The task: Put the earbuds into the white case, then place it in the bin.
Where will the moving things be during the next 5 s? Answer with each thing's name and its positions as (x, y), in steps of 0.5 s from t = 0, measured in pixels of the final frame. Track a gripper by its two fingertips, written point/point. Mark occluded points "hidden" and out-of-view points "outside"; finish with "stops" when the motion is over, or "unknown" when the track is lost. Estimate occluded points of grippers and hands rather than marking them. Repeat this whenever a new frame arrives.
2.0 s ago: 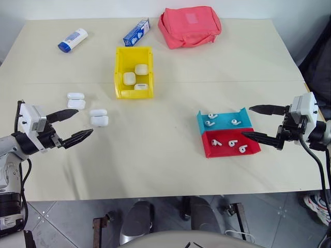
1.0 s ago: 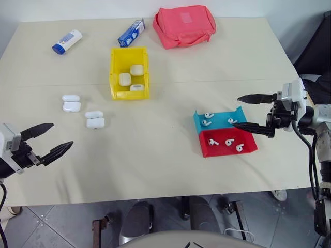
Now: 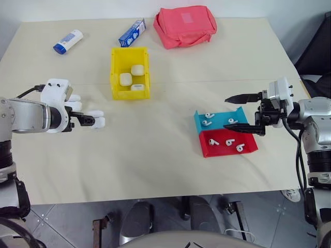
white earbud charging case: (95, 120) (95, 120) (95, 120) (96, 120) (96, 118) (96, 115) (94, 114) (93, 112) stops
left gripper: (87, 121)/(95, 121) (96, 120)/(107, 123) (99, 118)/(111, 123) (97, 119)/(109, 126) (95, 118)/(107, 126) (93, 115)/(105, 124) (91, 113)/(104, 123) (89, 112)/(103, 122) (89, 110)/(101, 121) stops
right gripper: (224, 101)/(223, 126) (224, 104)/(223, 130) (224, 103)/(223, 129) (224, 106)/(224, 132) (225, 107)/(224, 132) (225, 106)/(225, 132) (228, 107)/(226, 133) (231, 107)/(228, 133) (233, 110)/(231, 136) (236, 111)/(234, 137) (240, 111)/(237, 137)

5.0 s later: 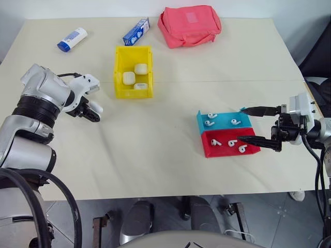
white earbud charging case: (94, 110) (109, 98) (155, 48) (196, 73) (182, 109) (184, 124) (187, 129) (190, 129) (192, 130) stops
left gripper: (89, 109)/(99, 121) (103, 97)/(116, 108) (155, 45)/(165, 63) (196, 68)/(203, 90) (182, 102)/(187, 124) (184, 116)/(189, 138) (188, 120)/(193, 142) (190, 120)/(197, 143) (193, 121)/(199, 144) stops
right gripper: (240, 111)/(237, 137) (248, 100)/(243, 128) (252, 104)/(246, 132) (261, 123)/(253, 151) (277, 134)/(263, 158) (274, 142)/(259, 165) (268, 150)/(252, 172) (256, 148)/(245, 169) (250, 148)/(244, 162) (251, 146)/(248, 158) (241, 141)/(239, 153)

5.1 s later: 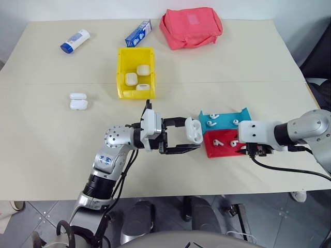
white earbud charging case: (193, 131) (194, 133) (184, 134) (181, 134) (179, 134) (183, 133) (186, 131) (189, 132) (188, 134) stops
white earbud: (234, 143) (234, 143) (234, 143) hidden hidden hidden (247, 143) (248, 144) (247, 144) (247, 144) hidden
left gripper: (194, 122)/(201, 146) (194, 124)/(201, 148) (184, 126)/(192, 149) (181, 126)/(189, 149) (180, 126)/(188, 148) (183, 124)/(190, 147) (187, 123)/(194, 146) (189, 123)/(196, 147) (189, 125)/(196, 149) stops
right gripper: (238, 140)/(236, 151) (234, 139)/(232, 150) (232, 139)/(231, 150) (232, 140)/(231, 147) (232, 141)/(231, 143) (240, 141)/(239, 146) (251, 141)/(249, 151) (249, 145)/(246, 156) (245, 145)/(241, 156) (243, 143)/(239, 158) (242, 146)/(239, 158)

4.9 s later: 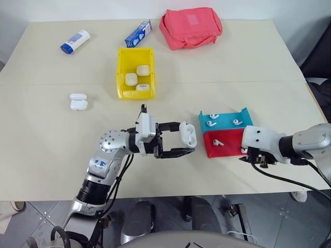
white earbud: (246, 150) (246, 150) (246, 150) (245, 151) (245, 152) (234, 144) (215, 131) (196, 118) (188, 120) (189, 126) (190, 128)
right gripper: (242, 146)/(238, 159) (243, 144)/(241, 155) (244, 146)/(242, 156) (243, 147)/(241, 158) (242, 150)/(241, 156) (231, 141)/(229, 147) (214, 126)/(211, 135) (193, 114)/(191, 122) (186, 116)/(183, 124) (187, 121)/(185, 130) (188, 122)/(186, 132)

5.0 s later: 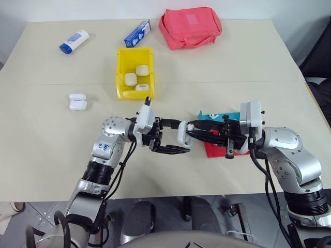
white earbud charging case: (185, 135) (183, 129) (182, 123) (179, 122) (177, 119) (176, 123) (174, 125) stops
white earbud: (190, 128) (187, 124) (186, 117) (183, 116) (180, 114) (178, 117) (177, 120) stops
left gripper: (188, 126)/(190, 150) (185, 120)/(189, 145) (183, 114)/(188, 138) (180, 113)/(185, 137) (178, 111)/(184, 134) (176, 115)/(182, 137) (175, 117)/(182, 139) stops
right gripper: (188, 122)/(186, 132) (191, 124)/(188, 138) (216, 130)/(210, 145) (264, 140)/(254, 152) (267, 128)/(257, 142) (251, 113)/(244, 126) (241, 111)/(236, 123) (238, 112)/(234, 123) (235, 113)/(231, 124) (235, 115)/(232, 125) (236, 118)/(235, 125)

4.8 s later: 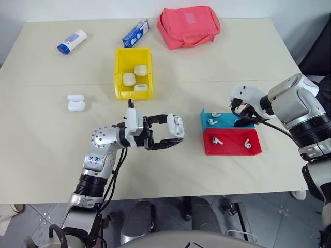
white earbud charging case: (175, 126) (175, 126) (179, 123) (182, 121) (184, 122) (184, 122) (183, 121) (184, 121) (183, 120) (181, 121) (182, 123)
white earbud: (178, 120) (178, 120) (182, 117) (185, 115) (187, 116) (187, 116) (187, 115) (187, 115) (186, 114) (185, 116) hidden
white earbud: (238, 121) hidden hidden (208, 101) (194, 111) (186, 119) (185, 122) (186, 123) (185, 124) (184, 126) (184, 129)
left gripper: (176, 118)/(184, 139) (176, 118)/(184, 139) (180, 114)/(186, 137) (183, 112)/(188, 135) (185, 113)/(189, 136) (185, 113)/(189, 136) (185, 112)/(189, 135) (185, 112)/(189, 135) (184, 111)/(188, 134) (183, 112)/(185, 134) (184, 115)/(185, 135)
right gripper: (236, 117)/(234, 126) (237, 119)/(236, 123) (222, 104)/(219, 110) (207, 98)/(204, 105) (194, 108)/(190, 114) (186, 116)/(182, 122) (185, 118)/(181, 126) (186, 120)/(183, 128) (191, 121)/(186, 131) (198, 118)/(195, 126) (185, 113)/(184, 116)

